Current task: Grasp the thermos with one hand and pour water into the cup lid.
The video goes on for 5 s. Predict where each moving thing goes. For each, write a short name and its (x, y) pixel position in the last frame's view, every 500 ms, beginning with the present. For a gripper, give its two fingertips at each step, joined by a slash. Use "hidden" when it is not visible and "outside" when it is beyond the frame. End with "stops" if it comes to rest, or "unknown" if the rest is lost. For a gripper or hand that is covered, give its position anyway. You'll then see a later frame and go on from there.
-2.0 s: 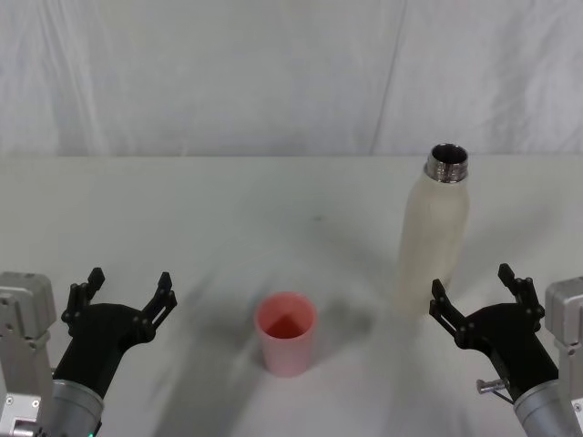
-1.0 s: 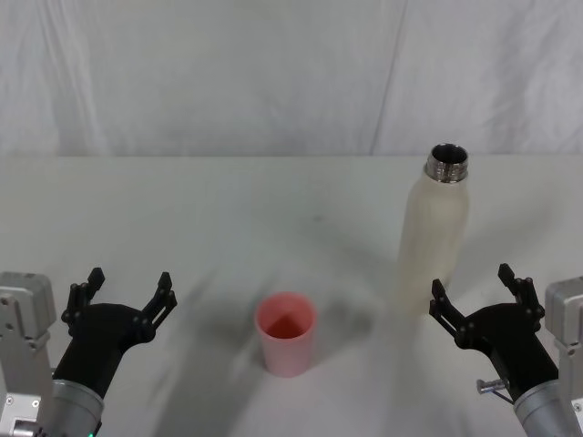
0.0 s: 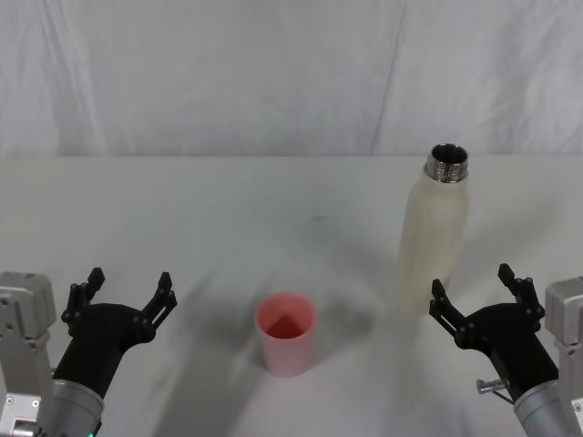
robot's right gripper: (437, 278)/(499, 265) (437, 278)/(499, 265) (437, 278)/(499, 265) (437, 278)/(499, 265) (437, 278)/(499, 265) (433, 275)/(493, 263) (425, 261)/(483, 247) (415, 253)/(472, 237) (406, 252)/(461, 237) (404, 252)/(457, 238) (404, 246)/(457, 232)

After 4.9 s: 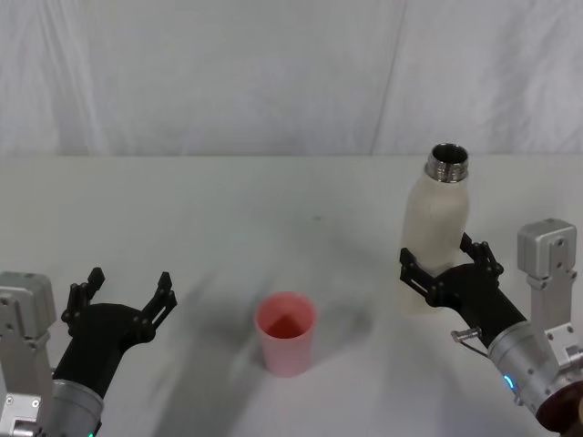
cream thermos bottle: (434, 234) (434, 234) (428, 232) (428, 232) (427, 228) (426, 225) (427, 224) (428, 225) (409, 247) (391, 265) (380, 268)
robot's right gripper: (404, 247)/(457, 234) (401, 244)/(454, 230) (392, 239)/(444, 225) (394, 239)/(444, 225) (395, 239)/(444, 225) (394, 236)/(444, 220) (397, 225)/(450, 197) (401, 236)/(453, 197) (393, 259)/(439, 214) (373, 283)/(408, 234) (365, 280)/(394, 231)

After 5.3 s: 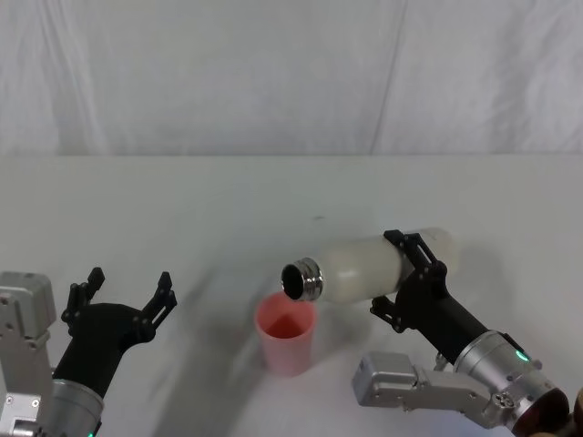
cream thermos bottle: (374, 267) (380, 260) (379, 254) (375, 253) (375, 252) stops
robot's right gripper: (362, 280)/(387, 232) (373, 272)/(393, 225) (371, 265)/(389, 219) (366, 264)/(384, 218) (366, 263)/(383, 217) (366, 261)/(382, 216) stops

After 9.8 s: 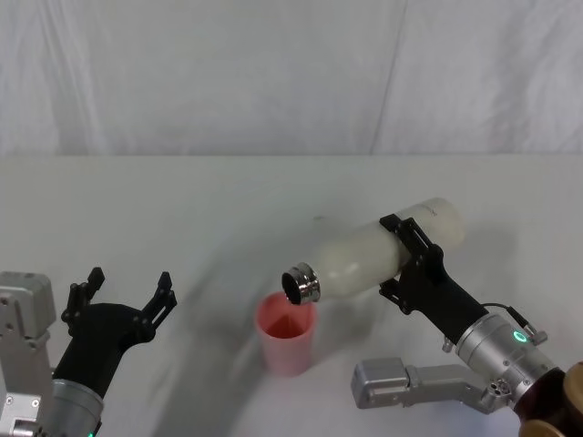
cream thermos bottle: (377, 251) (375, 252) (400, 244) (425, 236) (450, 228) (472, 223) (471, 224) (456, 221) (452, 225) stops
robot's right gripper: (369, 263)/(383, 218) (366, 264)/(384, 217) (375, 256)/(406, 208) (396, 251)/(439, 209) (419, 243)/(472, 213) (438, 230)/(493, 214) (436, 231)/(490, 217) (422, 229)/(474, 213) (418, 234)/(468, 220) (419, 236)/(469, 222) (417, 240)/(469, 225)

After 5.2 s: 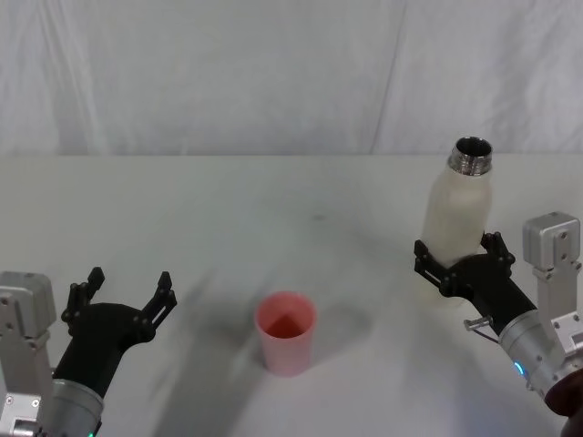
robot's right gripper: (417, 239)/(470, 224) (418, 238)/(470, 223) (420, 237)/(473, 221) (422, 241)/(474, 225) (430, 250)/(482, 233) (435, 259)/(488, 242) (444, 268)/(499, 251) (432, 285)/(486, 264) (419, 288)/(473, 266) (417, 288)/(469, 265) (418, 293)/(470, 269)

